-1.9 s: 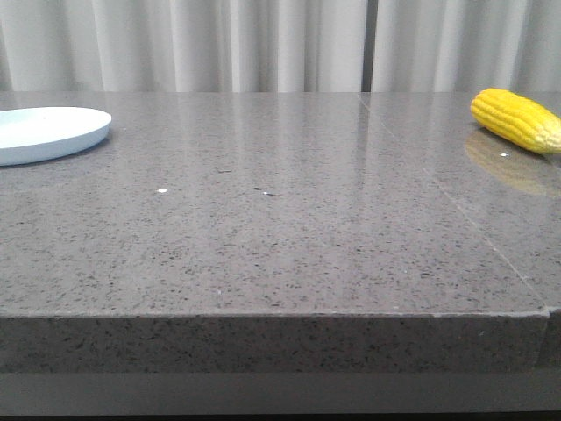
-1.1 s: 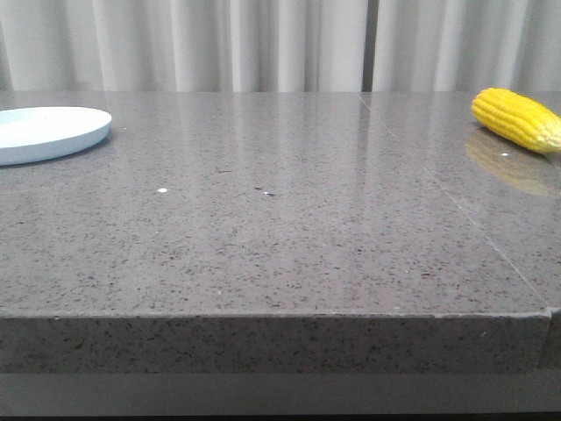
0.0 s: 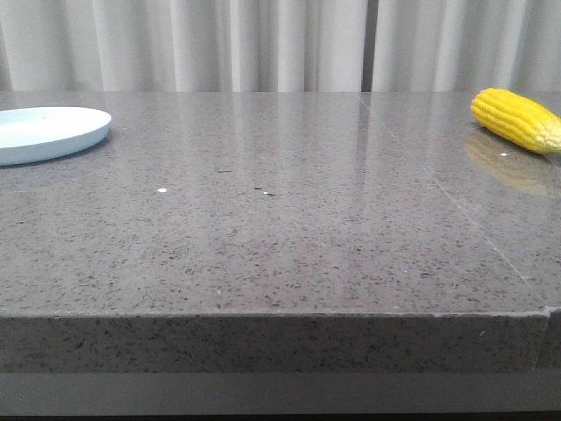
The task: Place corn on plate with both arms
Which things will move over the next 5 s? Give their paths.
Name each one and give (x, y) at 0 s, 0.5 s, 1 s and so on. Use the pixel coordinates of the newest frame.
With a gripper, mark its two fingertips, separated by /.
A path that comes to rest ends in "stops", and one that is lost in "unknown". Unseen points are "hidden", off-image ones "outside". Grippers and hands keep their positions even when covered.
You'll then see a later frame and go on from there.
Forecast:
light blue plate: (25, 136) (25, 136) (25, 136) (25, 136) (25, 136) (25, 136) (25, 136) (29, 136) (108, 84) (258, 80) (295, 153)
robot's left gripper: outside outside outside outside outside outside outside outside (26, 23)/(27, 23) (197, 26)/(198, 26) (227, 90)/(228, 89)

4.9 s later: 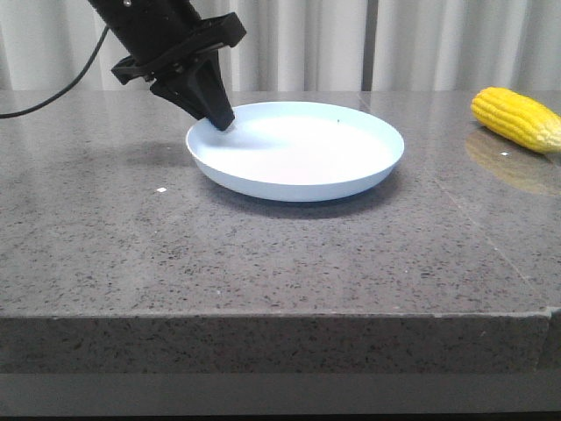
light blue plate: (295, 151) (298, 170) stops
yellow corn cob: (518, 120) (518, 120) (518, 120) (518, 120) (518, 120) (518, 120) (518, 120) (518, 120) (519, 121) (490, 67) (438, 46)
robot's left gripper: (227, 89)/(228, 88) (208, 101)/(240, 93) outside outside outside outside stops
robot's right gripper: outside outside outside outside outside outside outside (512, 60)/outside (492, 131)/(548, 128) (504, 116)/(540, 114) (366, 38)/(402, 39)

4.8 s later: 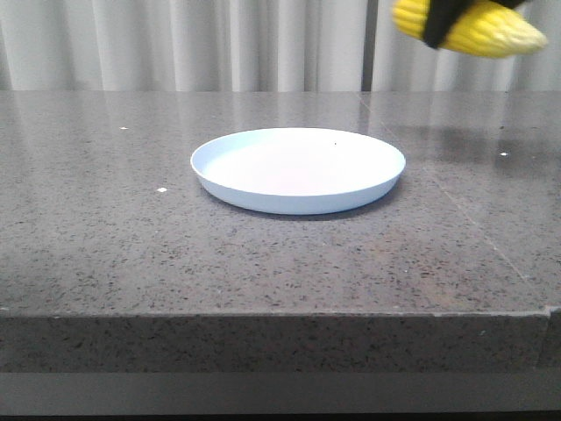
yellow corn cob: (467, 25) (391, 82) (314, 139) (300, 149) stops
robot's right gripper: (435, 42)/(471, 41) (305, 84)/(344, 88) (270, 136)/(324, 139) outside outside outside outside stops

